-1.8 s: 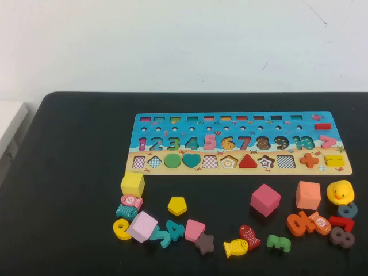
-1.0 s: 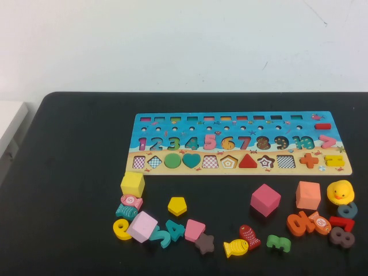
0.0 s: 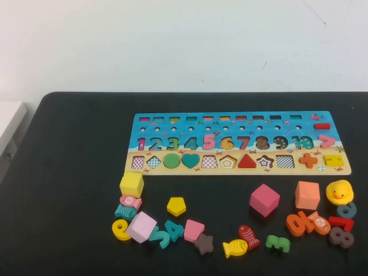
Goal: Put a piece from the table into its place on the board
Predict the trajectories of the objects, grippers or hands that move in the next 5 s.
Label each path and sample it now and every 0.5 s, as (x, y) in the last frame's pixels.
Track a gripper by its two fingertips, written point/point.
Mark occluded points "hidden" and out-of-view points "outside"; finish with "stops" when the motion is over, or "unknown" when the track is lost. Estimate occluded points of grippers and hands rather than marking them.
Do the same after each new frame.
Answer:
yellow pentagon piece: (177, 206) (177, 206) (177, 206) (177, 206) (177, 206) (177, 206) (181, 178) hidden hidden hidden hidden
robot's left gripper: (0, 245)/(0, 245) (47, 197)/(47, 197) (154, 184)/(154, 184) (179, 179)/(196, 189) (184, 189)/(203, 199) (188, 194)/(202, 201) (187, 173)/(200, 182) (205, 136)/(217, 147) (237, 143)/(248, 154) (246, 142)/(257, 153) (244, 150)/(255, 161)

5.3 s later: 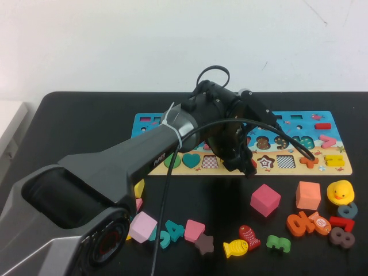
robot's left gripper: (243, 147)/(254, 158) (241, 143)/(257, 158) (242, 136)/(257, 150) (262, 135)/(263, 135) (256, 148)/(256, 148) (258, 114)/(258, 114) (211, 108)/(211, 108) (146, 180)/(146, 180) (38, 192)/(38, 192) outside outside

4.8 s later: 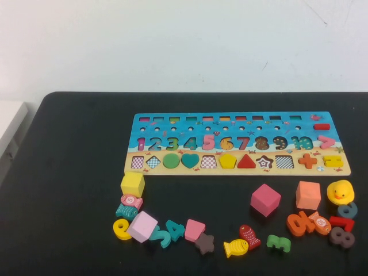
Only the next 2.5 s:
robot's left gripper: outside outside outside (5, 272)/(5, 272) stops

